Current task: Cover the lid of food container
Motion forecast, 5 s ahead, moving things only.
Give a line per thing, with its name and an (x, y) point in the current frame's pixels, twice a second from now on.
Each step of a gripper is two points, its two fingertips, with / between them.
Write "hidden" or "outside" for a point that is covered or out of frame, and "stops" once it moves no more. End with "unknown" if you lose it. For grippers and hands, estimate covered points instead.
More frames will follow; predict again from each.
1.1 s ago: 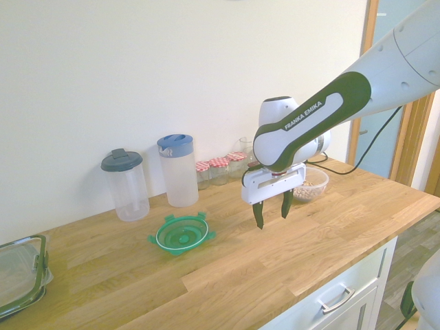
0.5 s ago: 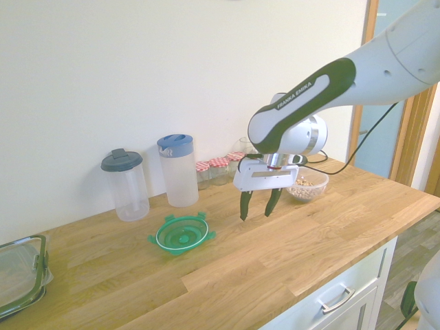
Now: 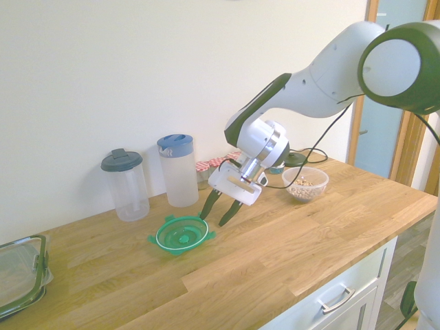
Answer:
round green lid: (182, 234) (182, 234) (181, 235) (179, 236) (176, 237) (180, 236) (196, 223) (247, 164) (285, 146) (305, 132) (324, 134)
robot gripper: (201, 219)/(220, 226) (183, 221)/(203, 230) (178, 223)/(198, 232) (180, 227)/(197, 234) (185, 232)/(193, 236) (192, 231)/(197, 232) (207, 216)/(212, 217) (255, 154)/(259, 152) (288, 133)/(291, 130) (306, 117)/(308, 114) (318, 123)/(319, 121)

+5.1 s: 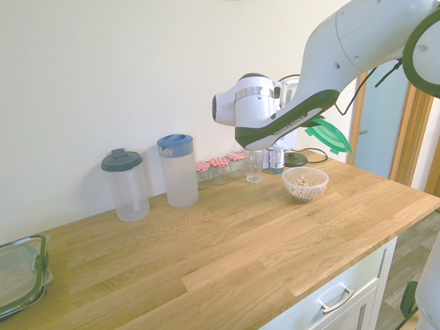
round green lid: (327, 135) (321, 148) (317, 155) (311, 157) (310, 158) (312, 160) (312, 161) (311, 163) (309, 165) (303, 169) (299, 175)
robot gripper: (320, 124)/(320, 122) (313, 142)/(313, 139) (308, 150)/(308, 147) (302, 153)/(302, 150) (301, 154)/(301, 151) (302, 156)/(302, 152) (302, 162)/(301, 148) (301, 166)/(299, 146) (299, 166)/(296, 144) (284, 166)/(284, 141) (267, 174)/(277, 150)

